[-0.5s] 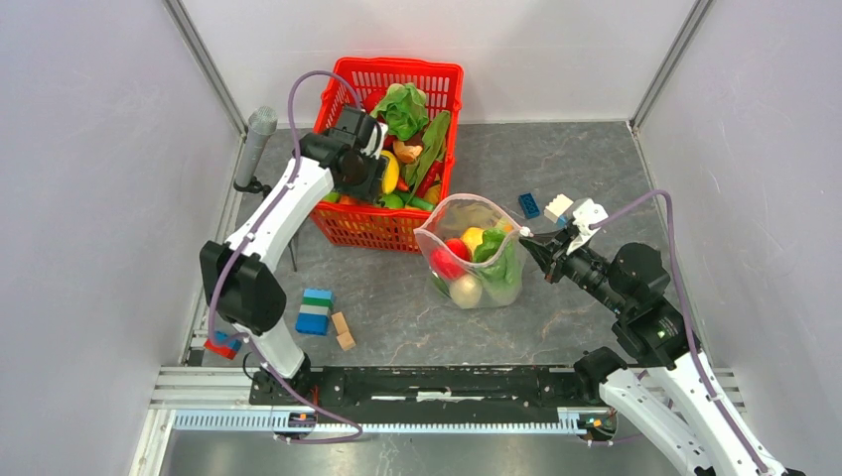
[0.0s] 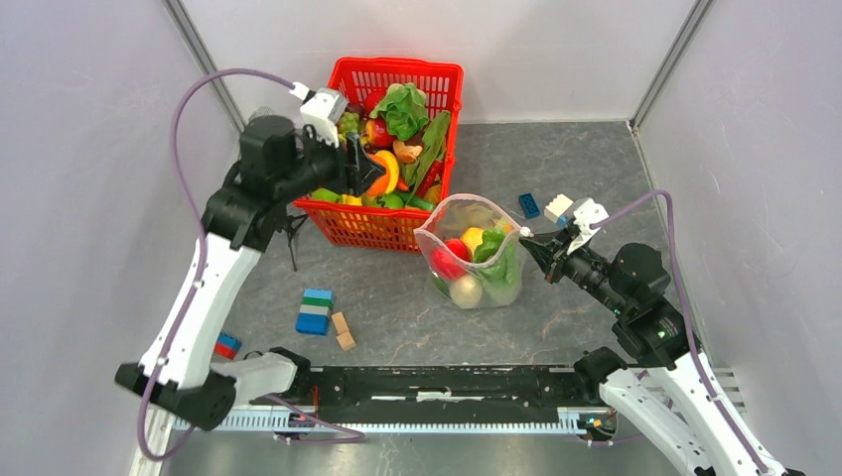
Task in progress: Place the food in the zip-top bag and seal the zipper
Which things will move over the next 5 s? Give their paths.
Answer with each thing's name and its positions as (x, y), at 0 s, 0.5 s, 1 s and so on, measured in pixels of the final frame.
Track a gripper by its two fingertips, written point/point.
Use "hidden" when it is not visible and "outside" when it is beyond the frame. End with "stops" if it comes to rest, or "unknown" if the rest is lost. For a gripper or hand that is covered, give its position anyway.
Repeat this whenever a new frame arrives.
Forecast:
clear zip-top bag: (472, 252) (473, 255) (474, 257) (475, 259) (476, 261) (477, 263) stops
orange: (372, 176) (385, 186) (398, 195) (410, 205) (423, 215) (436, 224) (448, 234) (461, 243) (470, 249) stops
robot's left gripper: (363, 160)/(385, 169) (456, 189)/(467, 210) (464, 198)/(480, 230) (470, 191)/(485, 230) (521, 214)/(520, 259) (530, 226)/(527, 250) (528, 238)/(527, 242) (522, 238)/(522, 239) (497, 234)/(497, 235) (484, 236)/(484, 237) (494, 247)/(494, 249)
robot's right gripper: (521, 237)/(521, 237) (522, 237)/(522, 237) (523, 238)/(523, 238) (523, 237)/(523, 237) (522, 240)/(522, 240) (521, 242)/(521, 242) (522, 243)/(522, 243) (531, 240)/(531, 240) (537, 235)/(537, 235) (515, 252)/(536, 230) (498, 250)/(504, 239)

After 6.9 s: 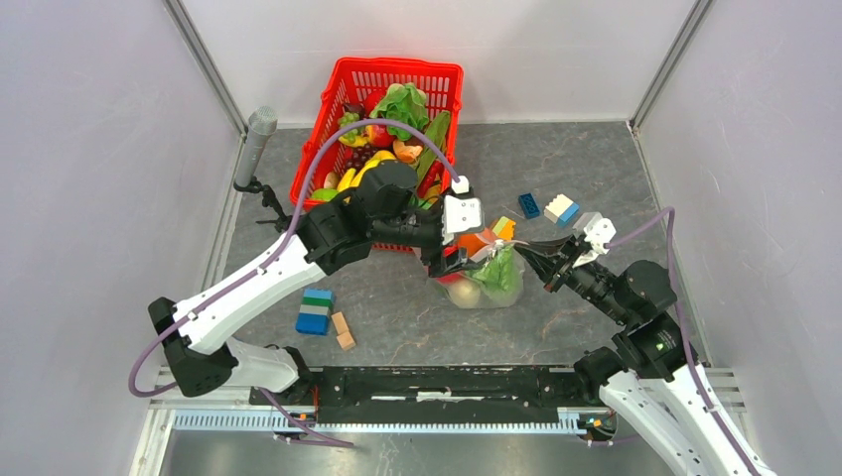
robot's left gripper: (476, 227)/(478, 266) (474, 237)/(474, 279) (484, 247)/(486, 285) (503, 263)/(504, 295) (495, 274)/(495, 281) (491, 278)/(491, 281) (468, 246)/(476, 287) (504, 229)/(507, 255) (503, 253)/(503, 253) (486, 251)/(486, 251) (459, 252)/(459, 252)
robot's right gripper: (517, 242)/(517, 242) (516, 241)/(516, 241) (515, 241)/(515, 241) (518, 241)/(518, 241) (515, 244)/(515, 244) (501, 249)/(501, 249) (512, 247)/(512, 247) (511, 252)/(511, 252) (511, 252)/(511, 252) (516, 246)/(516, 246) (526, 241)/(526, 241)

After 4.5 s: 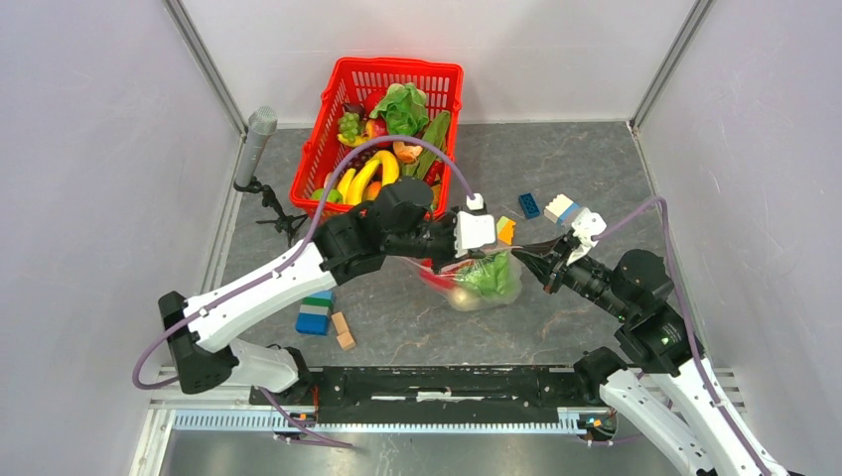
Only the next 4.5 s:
clear zip-top bag: (471, 277) (476, 279) (496, 270) (512, 255) (556, 213) (500, 258) (527, 316) stops
orange: hidden (480, 250) (494, 241) (499, 239) hidden (485, 263) (523, 329) stops
red apple: (441, 274) (446, 277) (465, 266) (485, 248) (531, 204) (475, 268) (503, 301) stops
yellow fruit: hidden hidden hidden hidden hidden (500, 243) (541, 300) stops
green lettuce leaf: (488, 277) (495, 276) (515, 268) (530, 253) (566, 212) (511, 277) (539, 339) stops
white radish: (463, 297) (467, 304) (482, 295) (504, 280) (560, 242) (524, 256) (568, 306) stops
robot's left gripper: (482, 251)/(482, 251) (456, 252)/(456, 252) (439, 249)/(439, 249) (417, 221)/(435, 261) (410, 207)/(435, 248) (405, 205)/(432, 243) (407, 204)/(433, 243) (407, 207)/(436, 237) (384, 191)/(419, 204) (334, 192)/(375, 189)
robot's right gripper: (516, 246)/(516, 246) (528, 240)/(528, 240) (550, 231)/(550, 231) (562, 226)/(562, 226) (586, 182)/(586, 182) (501, 277)/(505, 270) (513, 253)/(540, 231) (521, 265)/(553, 263) (552, 230)/(594, 236) (583, 210)/(626, 219)

